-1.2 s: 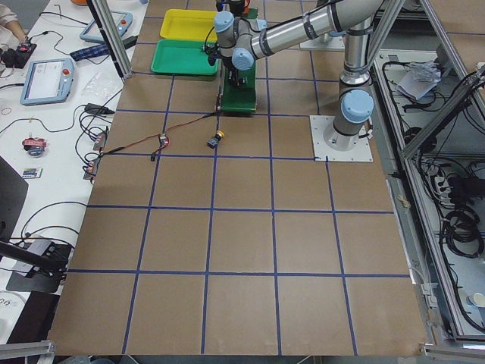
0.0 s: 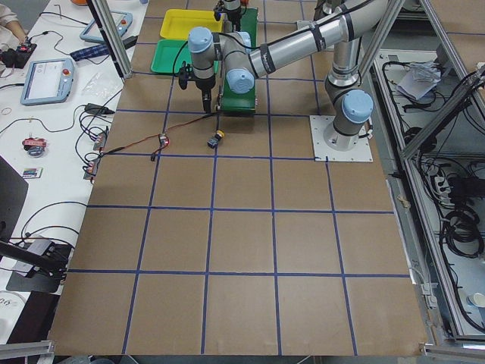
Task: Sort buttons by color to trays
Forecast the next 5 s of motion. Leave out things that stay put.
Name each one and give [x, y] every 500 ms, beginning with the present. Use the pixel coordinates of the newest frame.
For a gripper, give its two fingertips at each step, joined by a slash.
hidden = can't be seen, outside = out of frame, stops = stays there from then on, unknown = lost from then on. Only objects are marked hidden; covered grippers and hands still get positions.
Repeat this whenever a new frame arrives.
yellow-capped push button: [216, 139] [216, 139] [216, 139] [216, 139] [217, 136] [223, 118] [230, 97] [237, 78] stops
yellow-capped push button: hidden hidden hidden [210, 16] [209, 24] stops
robot's left gripper: [209, 113]/[208, 96] [209, 138]/[207, 121] [214, 148]/[206, 132] [216, 152]/[207, 138] [214, 146]/[210, 139] [215, 137]/[212, 130] [215, 112]/[214, 104] [230, 84]/[232, 78] [232, 88]/[234, 82] [229, 86]/[231, 74] [214, 82]/[214, 66]
robot's right gripper: [237, 43]/[238, 38] [230, 31]/[231, 26] [213, 16]/[215, 12] [207, 18]/[208, 14] [205, 22]/[207, 16] [204, 16]/[208, 6] outside outside [234, 10]/[236, 1] [232, 21]/[233, 11] [231, 36]/[232, 26]

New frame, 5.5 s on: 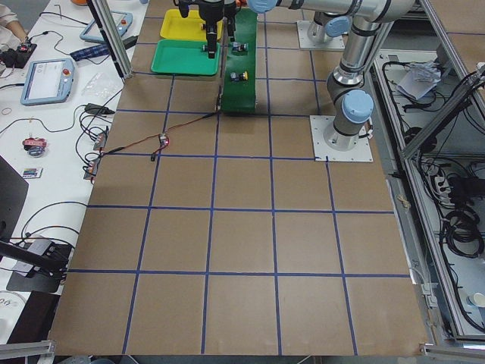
yellow-capped push button: [239, 77] [239, 74] [239, 71] [239, 68] [240, 65] [240, 62] [240, 60] [240, 57] [240, 55] [240, 53] [240, 50]
green-capped push button: [239, 48] [238, 44] [236, 40] [224, 39] [204, 42] [202, 46] [199, 51] [197, 55] stops
robot's left gripper: [213, 57]/[212, 40] [220, 52]/[216, 33] [224, 54]/[221, 35] [229, 63]/[226, 46] [226, 73]/[224, 58] stops
robot's right gripper: [232, 44]/[233, 34] [235, 49]/[236, 40] [235, 46]/[235, 41] [217, 37]/[218, 32] [197, 43]/[197, 39] [195, 47]/[196, 38] [201, 33]/[203, 23] [224, 18]/[225, 8] [231, 32]/[232, 22] [233, 40]/[234, 31] [235, 50]/[235, 41]

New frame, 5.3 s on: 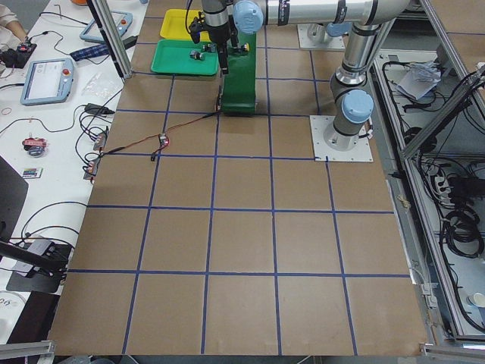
yellow-capped push button: [240, 49] hidden hidden hidden hidden hidden hidden hidden [200, 31] stops
robot's right gripper: [235, 53]/[236, 44] [236, 53]/[236, 47] [228, 41]/[228, 37] [211, 18]/[213, 13] [200, 16]/[202, 12] [198, 21]/[199, 16] [196, 18]/[198, 8] [208, 2]/outside outside outside outside

